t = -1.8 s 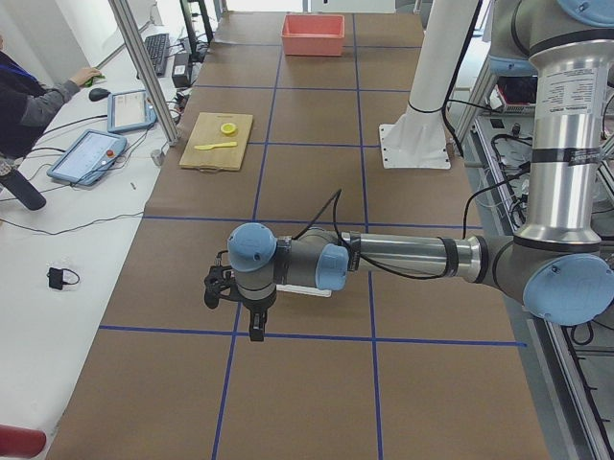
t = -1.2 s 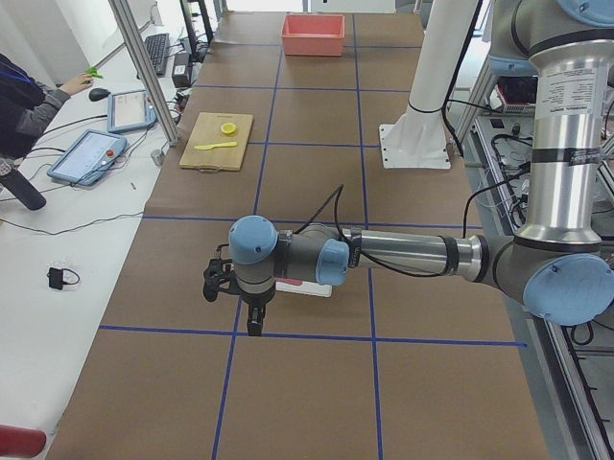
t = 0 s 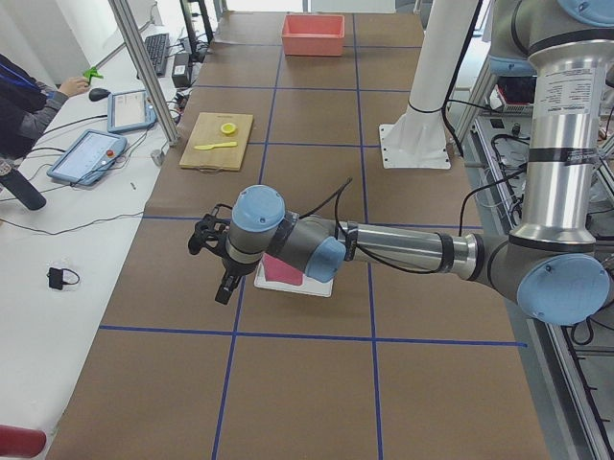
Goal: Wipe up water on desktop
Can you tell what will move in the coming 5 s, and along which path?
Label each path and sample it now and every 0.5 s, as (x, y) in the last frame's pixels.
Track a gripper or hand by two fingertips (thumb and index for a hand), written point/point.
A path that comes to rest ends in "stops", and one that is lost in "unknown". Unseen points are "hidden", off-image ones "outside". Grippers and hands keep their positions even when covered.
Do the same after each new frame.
pink cloth: (284, 264) (284, 264) (284, 264) (284, 264) (284, 264) (281, 262) (270, 258) (258, 254) (246, 239) (233, 215) (238, 185)
hand on the right: (83, 79)/(89, 81) outside outside outside outside outside outside (6, 70)/(5, 60) (25, 76)/(26, 71) (60, 87)/(67, 91) (65, 87)/(73, 91)
robot's left gripper: (224, 298)/(239, 267) (225, 285)/(243, 256) (265, 283)/(274, 254) (282, 276)/(289, 249) (288, 266)/(292, 253) (289, 262)/(291, 256) (289, 259)/(290, 258) (279, 255)/(279, 254) (247, 230)/(247, 229) (239, 205)/(239, 204) (243, 178)/(243, 177)

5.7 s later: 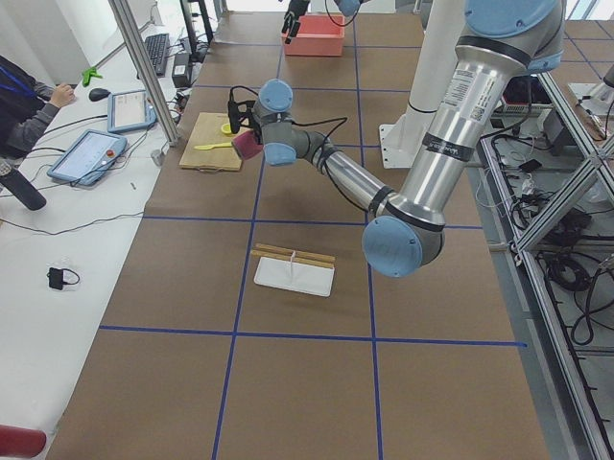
pink cloth: (248, 145) (262, 123) (278, 107) (289, 99) (294, 95) (296, 93) (297, 92) (297, 91) (305, 95) (306, 89) (298, 83)
hand on the right: (67, 84)/(74, 88) (64, 86)/(71, 90) (63, 85)/(71, 90) (60, 83)/(68, 88) (54, 83)/(63, 85) (51, 81)/(60, 82) (50, 79)/(60, 78) (48, 77)/(60, 75) (37, 76)/(47, 67) (40, 92)/(53, 93) (45, 92)/(58, 95)
hand on the left: outside outside outside outside (54, 85)/(63, 92) (51, 82)/(60, 90) (46, 78)/(54, 87) (40, 73)/(48, 84) (34, 71)/(40, 69) (35, 83)/(45, 89) (43, 86)/(54, 94)
robot's left gripper: (252, 138)/(252, 137) (264, 111)/(263, 111) (285, 95)/(284, 94) (298, 87)/(298, 86) (302, 83)/(302, 82) (304, 81)/(304, 80) (305, 81)/(304, 80) (305, 80)/(304, 80) (304, 88)/(303, 79) (292, 117)/(292, 93) (267, 144)/(272, 123)
robot's right gripper: (287, 40)/(284, 31) (299, 75)/(290, 64) (308, 90)/(297, 76) (310, 92)/(299, 78) (316, 97)/(304, 81) (316, 100)/(305, 85) (309, 97)/(304, 89) (305, 90)/(305, 90) (304, 85)/(304, 85) (297, 78)/(297, 77) (289, 71)/(289, 70)

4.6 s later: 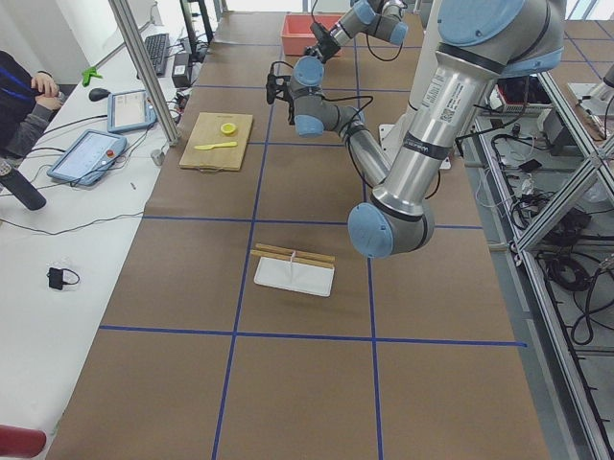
pink cloth: (305, 87) (297, 82) (289, 78) (284, 71) (282, 63) (284, 67) (287, 72) (289, 77) (288, 85) (290, 85) (296, 75)
hand on the right: (41, 95)/(55, 99) (46, 92)/(59, 94) (51, 89)/(62, 90) stops
hand on the left: (35, 85)/(46, 93) (44, 86)/(56, 95) (53, 87)/(65, 96) stops
robot's left gripper: (289, 121)/(291, 97) (263, 148)/(270, 127) (238, 196)/(253, 179) (217, 261)/(237, 237) (209, 347)/(234, 315) (218, 364)/(236, 327) stops
robot's right gripper: (296, 77)/(296, 76) (288, 70)/(288, 70) (283, 63)/(283, 63) (281, 56)/(281, 56) (280, 46)/(280, 46) (295, 41)/(295, 41) (290, 51)/(290, 51) (279, 78)/(279, 78) (283, 91)/(283, 91) (301, 71)/(301, 71) (310, 51)/(310, 51)

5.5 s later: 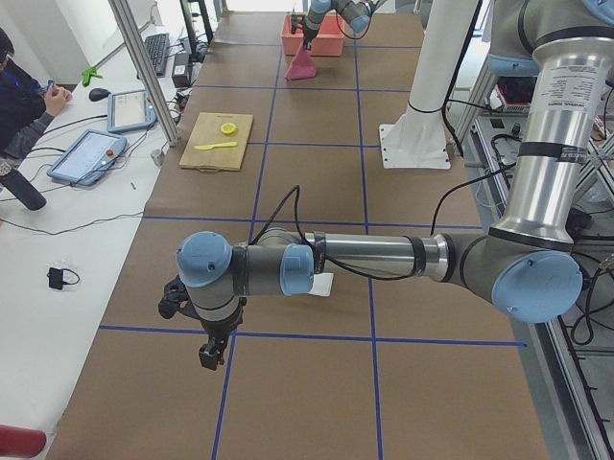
pink cloth: (301, 65) (300, 79) (300, 90) (310, 75) (317, 67) (312, 64) (300, 66) (298, 45) (301, 12) (310, 4) (321, 6)
robot's left gripper: (220, 361)/(237, 324) (219, 360)/(237, 323) (218, 359)/(236, 322) (217, 358)/(235, 321) (217, 358)/(235, 321) (217, 358)/(235, 321) (218, 359)/(236, 322) (229, 352)/(239, 313) (233, 346)/(240, 308) stops
robot's right gripper: (301, 54)/(301, 53) (299, 77)/(299, 77) (307, 86)/(307, 85) (323, 64)/(323, 64) (329, 50)/(329, 50) (319, 62)/(319, 62) (306, 60)/(306, 60) (289, 23)/(289, 23) outside outside outside

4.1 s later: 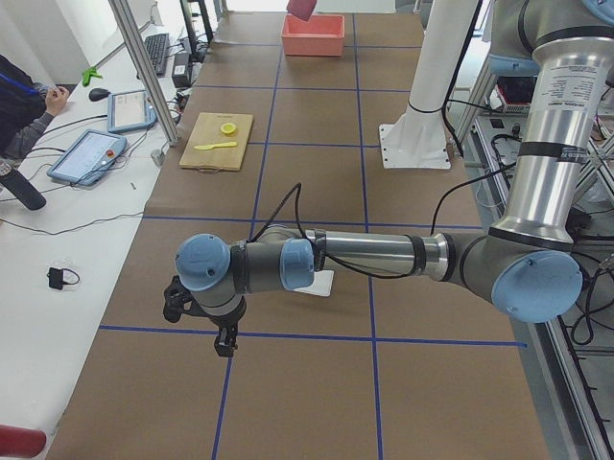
pink cloth: (302, 3) (313, 5) (325, 7) (329, 12) (327, 22) (325, 35) stops
hand on the right: (52, 90)/(60, 89) (52, 90)/(60, 89) (52, 90)/(60, 89) (51, 90)/(60, 89) (51, 91)/(60, 90) (50, 94)/(60, 94) (48, 101)/(60, 102) stops
robot's left gripper: (233, 346)/(240, 308) (233, 346)/(240, 308) (238, 345)/(245, 306) (242, 344)/(249, 306) (242, 345)/(249, 306) (242, 345)/(249, 306) (242, 345)/(249, 307) (243, 346)/(249, 307) (245, 348)/(251, 309) (255, 356)/(261, 317) (262, 361)/(267, 322)
robot's right gripper: outside outside outside outside outside outside outside outside outside outside (324, 4)/outside

